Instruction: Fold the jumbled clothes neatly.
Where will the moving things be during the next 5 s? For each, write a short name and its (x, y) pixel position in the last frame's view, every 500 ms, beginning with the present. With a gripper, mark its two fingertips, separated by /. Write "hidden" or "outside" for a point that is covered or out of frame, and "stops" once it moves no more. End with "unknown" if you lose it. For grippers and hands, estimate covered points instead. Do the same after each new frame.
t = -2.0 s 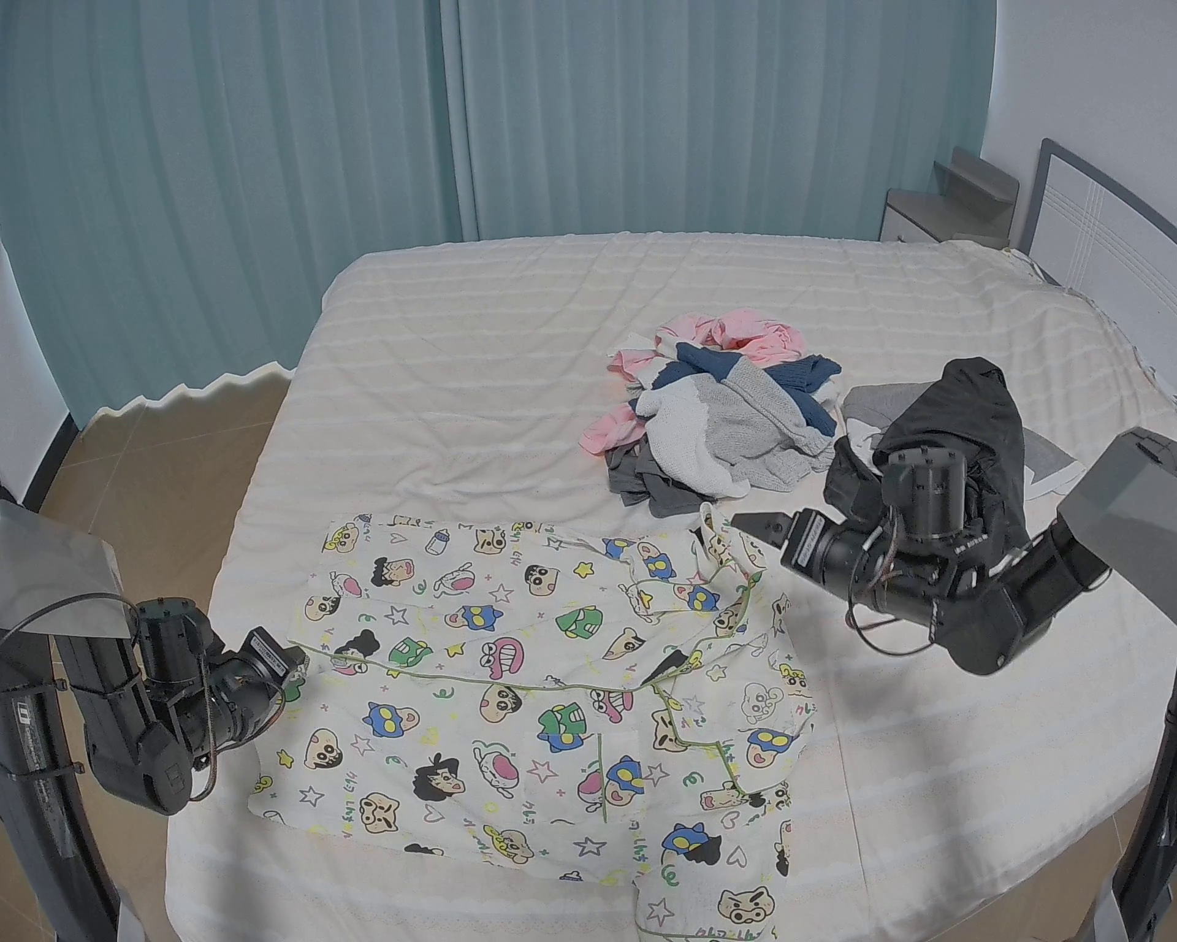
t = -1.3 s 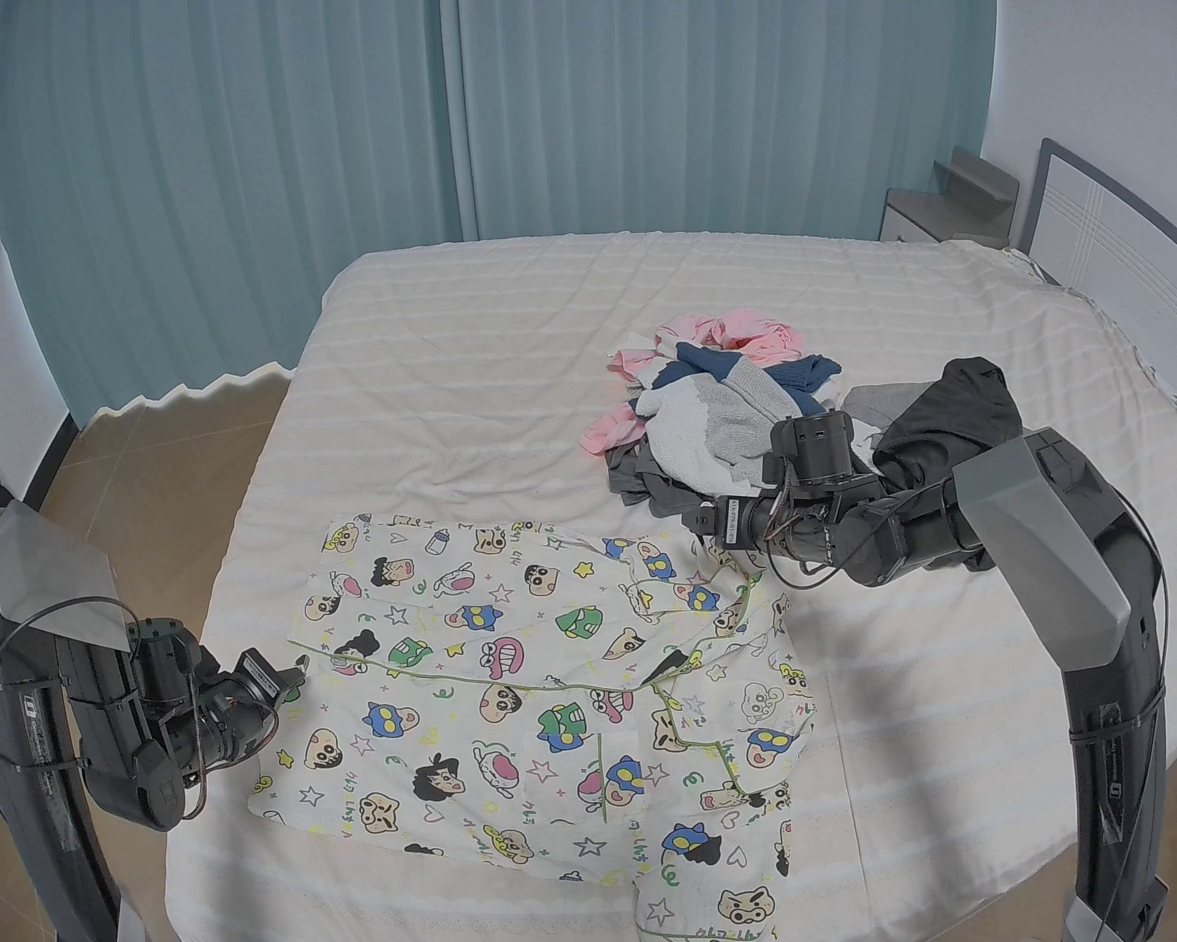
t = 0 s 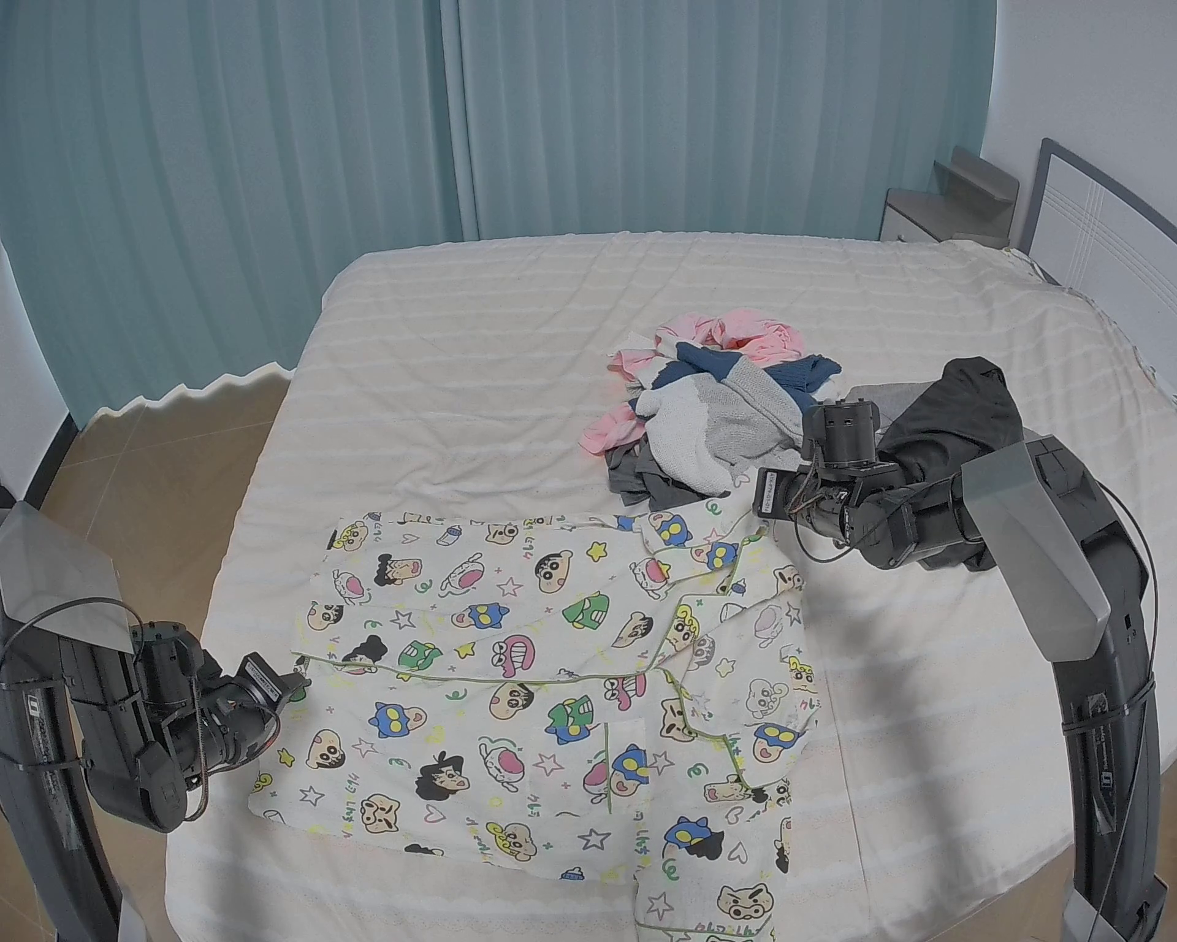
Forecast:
robot's right gripper: (770, 478)/(773, 478) (773, 477)/(780, 478) (760, 485)/(827, 501) (774, 591)/(837, 620) (774, 648)/(837, 685) (763, 680)/(826, 716) (758, 677)/(820, 713) (788, 699)/(791, 701) (812, 674)/(815, 676) (837, 649)/(840, 651) (845, 645)/(853, 650)

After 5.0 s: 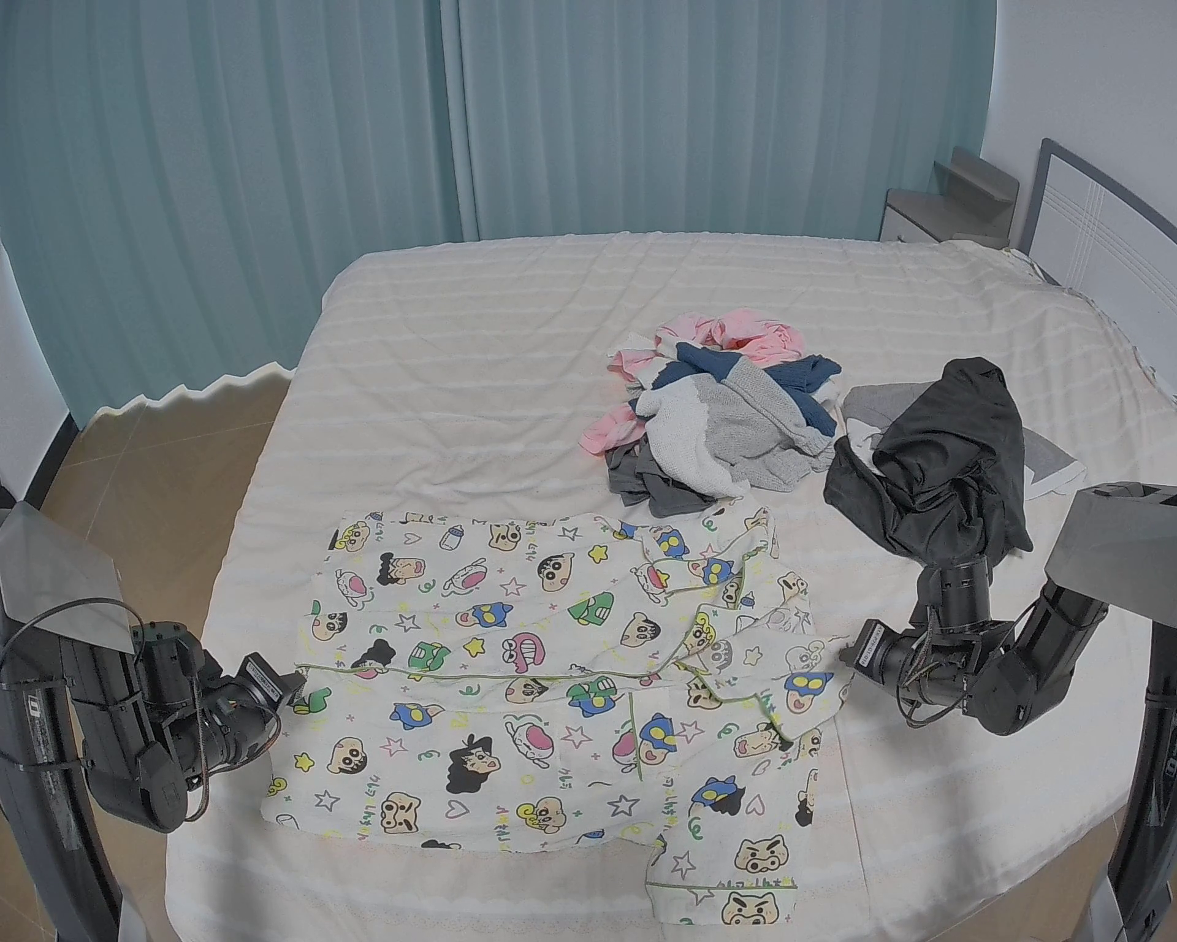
cartoon-print pajama shirt: (565, 683) (565, 683) (565, 648) (565, 604) (565, 583) stops
robot's left gripper: (295, 678)/(297, 675) (288, 664)/(290, 662) (281, 659)/(282, 657) (299, 675)/(301, 672) (320, 707)/(322, 704) (324, 710)/(326, 708) (307, 734)/(348, 678) (307, 717)/(347, 660) (321, 692)/(333, 676) (321, 702)/(323, 699) (305, 692)/(307, 689)
robot's right gripper: (845, 645)/(853, 650) (826, 644)/(883, 682) (782, 724)/(846, 757) (776, 756)/(840, 785) (776, 744)/(837, 771) (776, 757)/(838, 783) (778, 754)/(839, 781) (780, 745)/(841, 772) (781, 743)/(841, 771) (766, 744)/(827, 771) (741, 736)/(803, 763)

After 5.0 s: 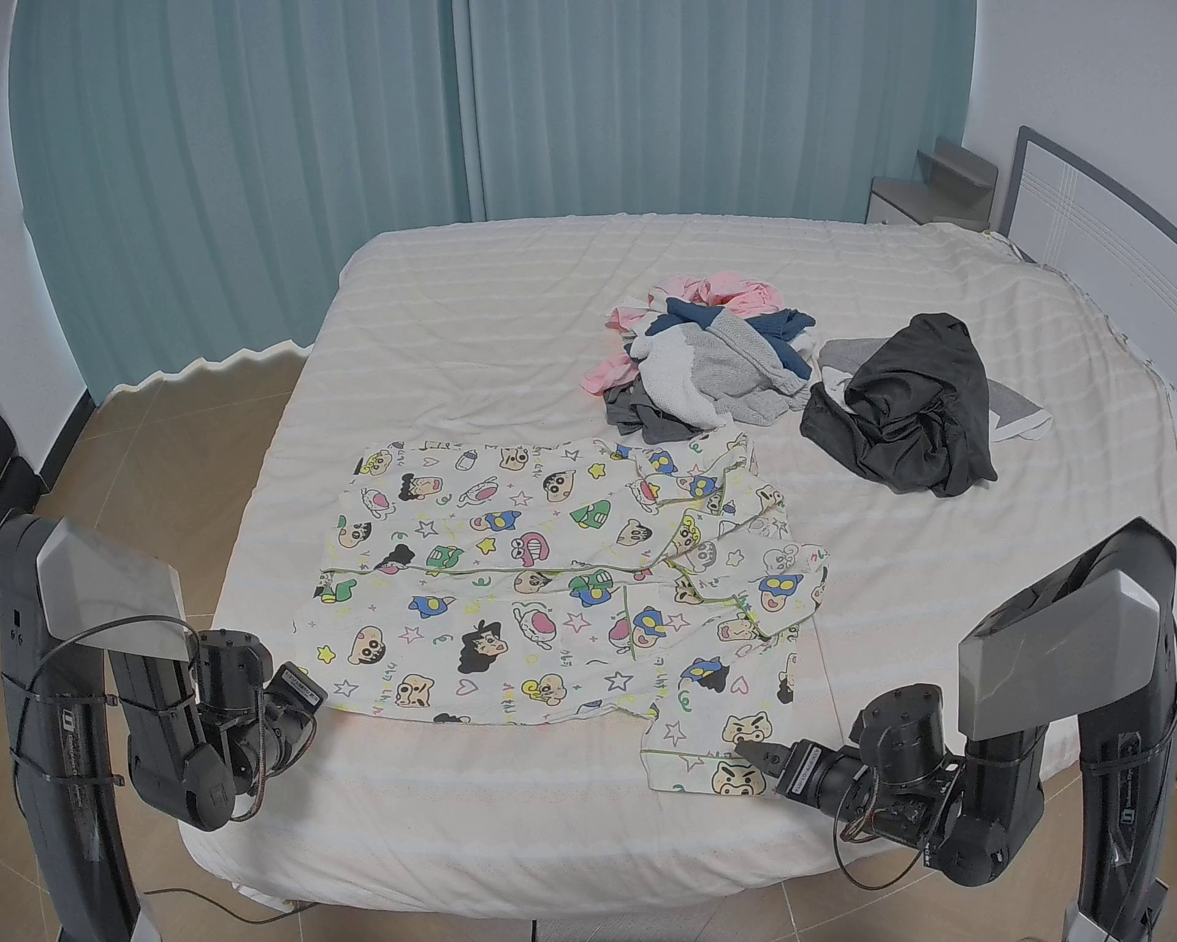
cartoon-print pajama shirt: (565, 583) (565, 583) (565, 583) (565, 583) (565, 583) (565, 584) (564, 587) (562, 596) (561, 614) (561, 635) (560, 633)
robot's left gripper: (305, 692)/(307, 689) (304, 691)/(306, 688) (306, 693)/(308, 690) (293, 718)/(328, 667) (304, 703)/(343, 645) (321, 677)/(323, 675) (308, 698)/(310, 695) (305, 719)/(308, 716) (298, 755)/(301, 752) (297, 813)/(300, 812) (308, 732)/(311, 730)
robot's right gripper: (741, 736)/(803, 763) (715, 731)/(780, 758) (755, 743)/(759, 745) (766, 741)/(769, 742) (763, 737)/(767, 739) (765, 736)/(768, 737) (778, 741)/(782, 742) (798, 747)/(801, 748) (807, 775)/(810, 776) (805, 792)/(808, 793) (809, 743)/(812, 744)

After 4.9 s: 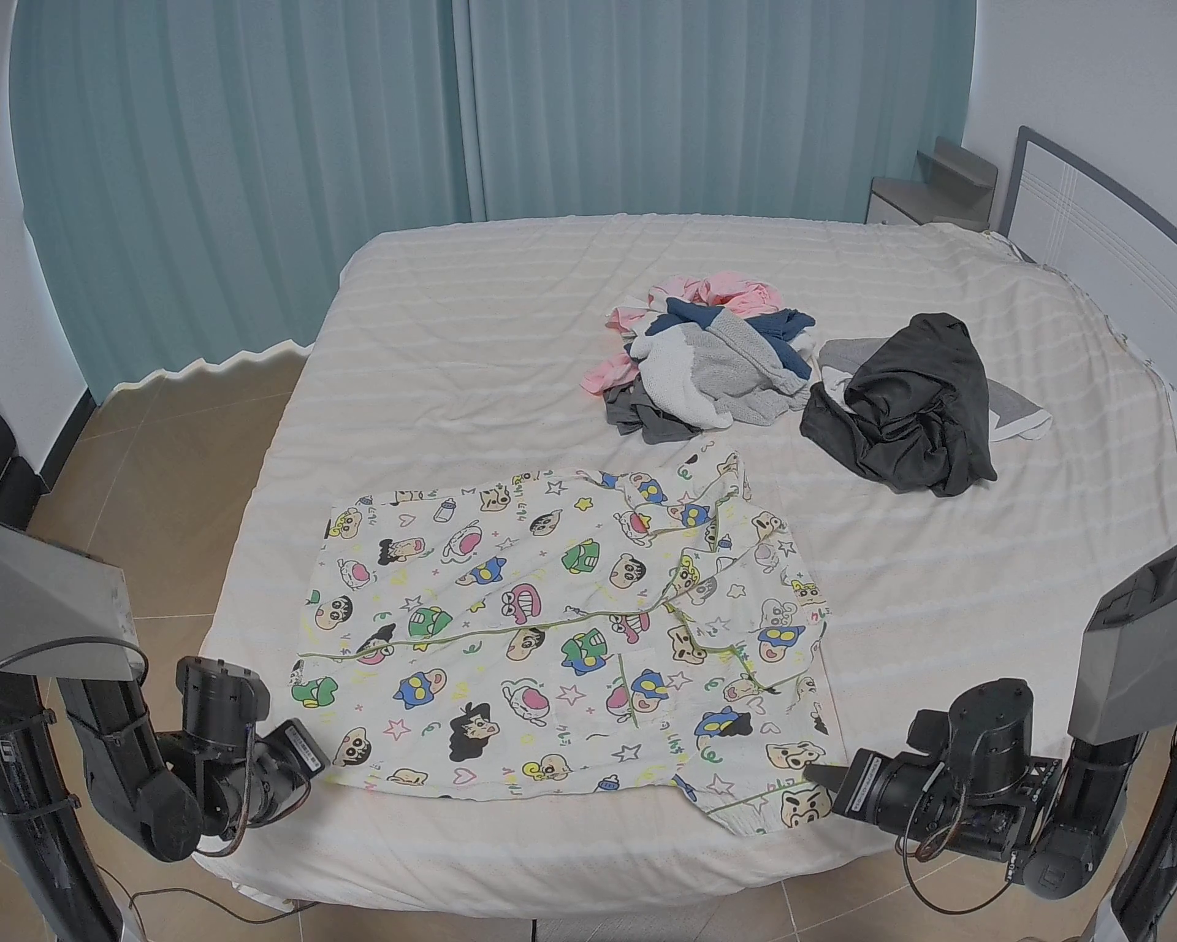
cartoon-print pajama shirt: (561, 637) (558, 616) (555, 599) stops
robot's left gripper: (305, 756)/(308, 754) (317, 662)/(320, 659) (316, 620)/(318, 617) (317, 615)/(320, 613) (298, 635)/(333, 586) (255, 611)/(287, 542) (287, 676)/(306, 592) (302, 687)/(317, 606) (308, 707)/(325, 629) stops
robot's right gripper: (809, 761)/(812, 762) (798, 674)/(801, 675) (777, 597)/(780, 599) (761, 587)/(764, 589) (729, 567)/(779, 593) (755, 554)/(812, 592) (721, 607)/(776, 654) (690, 615)/(741, 671) (688, 612)/(738, 666) (682, 601)/(731, 656) (675, 601)/(724, 655)

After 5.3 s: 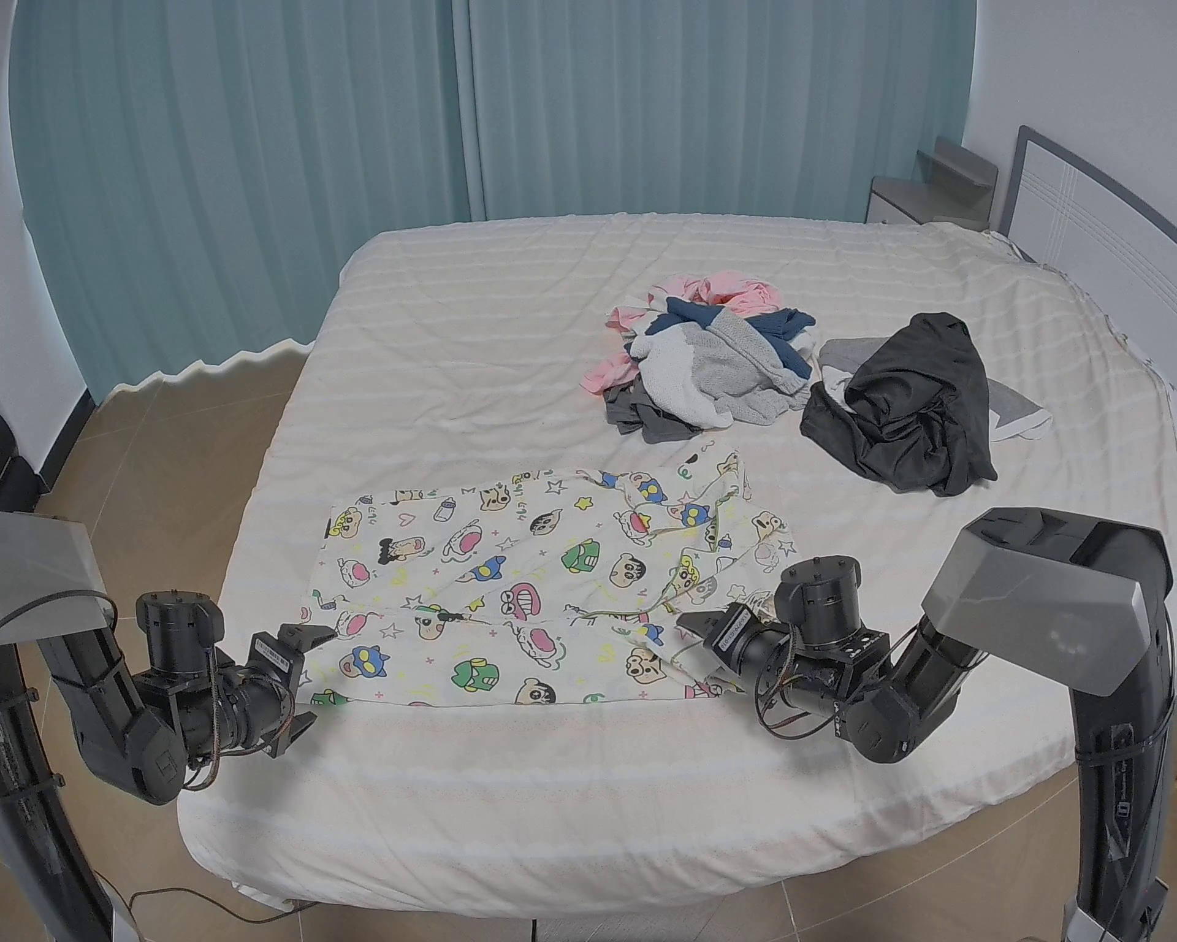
robot's right gripper: (682, 611)/(716, 648) (690, 633)/(692, 635) (667, 638)/(669, 640) (643, 623)/(702, 672) (702, 608)/(754, 667) (703, 587)/(751, 648) (702, 585)/(749, 643) (732, 611)/(734, 613) (733, 633)/(736, 635) (742, 658)/(751, 664) (737, 642)/(798, 683)

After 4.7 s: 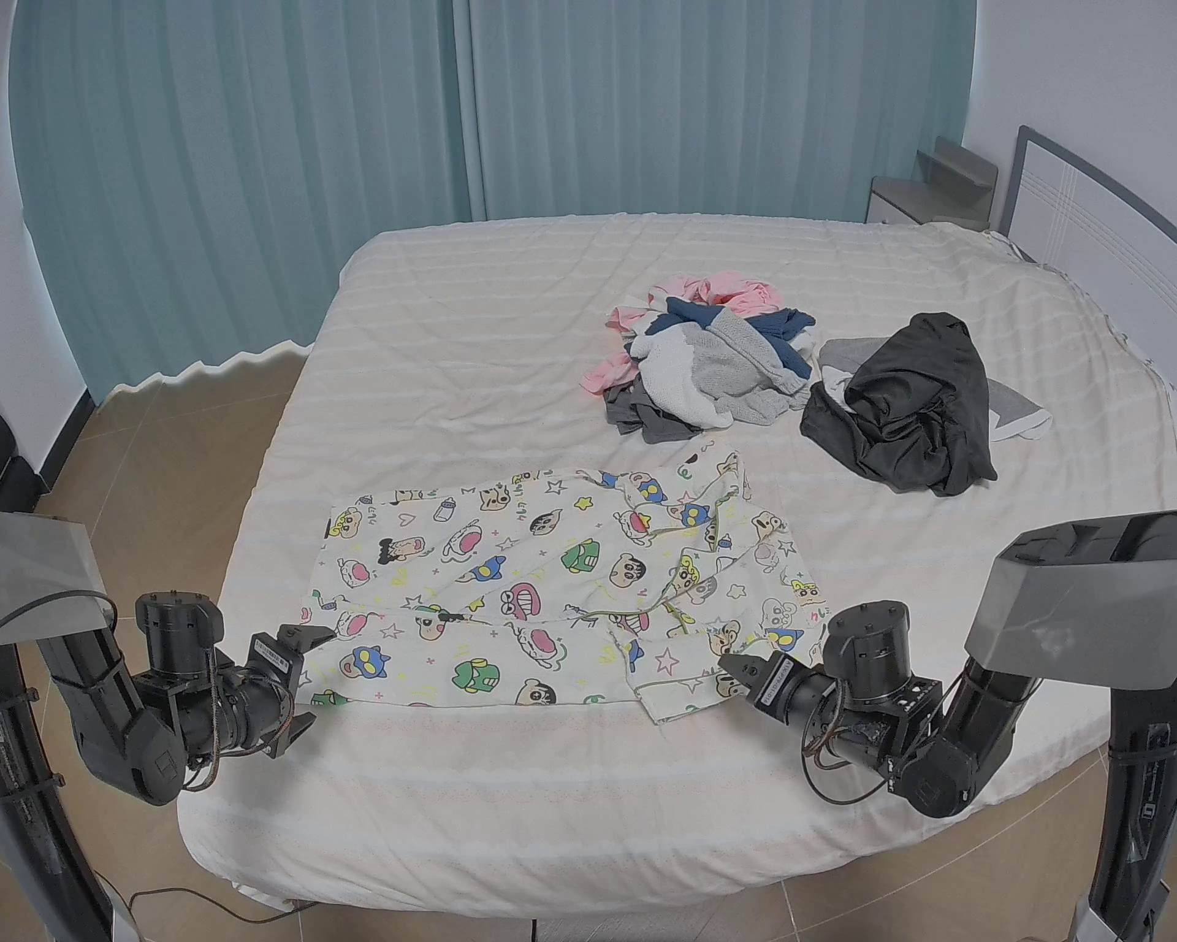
cartoon-print pajama shirt: (555, 594) (555, 594) (555, 594) (555, 594) (555, 597) (555, 629) (555, 674) (555, 690) stops
robot's left gripper: (309, 712)/(326, 633) (305, 708)/(323, 629) (306, 708)/(326, 631) (305, 709)/(326, 633) (294, 699)/(315, 623) (293, 699)/(315, 622) (284, 678)/(311, 605) (264, 643)/(319, 596) (269, 588)/(334, 572) (294, 614)/(356, 603) (315, 622)/(368, 601)
robot's right gripper: (725, 650)/(777, 683) (739, 613)/(796, 657) (689, 585)/(747, 630) (711, 612)/(766, 655) (733, 613)/(787, 660) (768, 592)/(819, 646) (775, 593)/(826, 646) (778, 587)/(833, 634) (773, 608)/(834, 646) (766, 631)/(830, 666) (769, 631)/(833, 667)

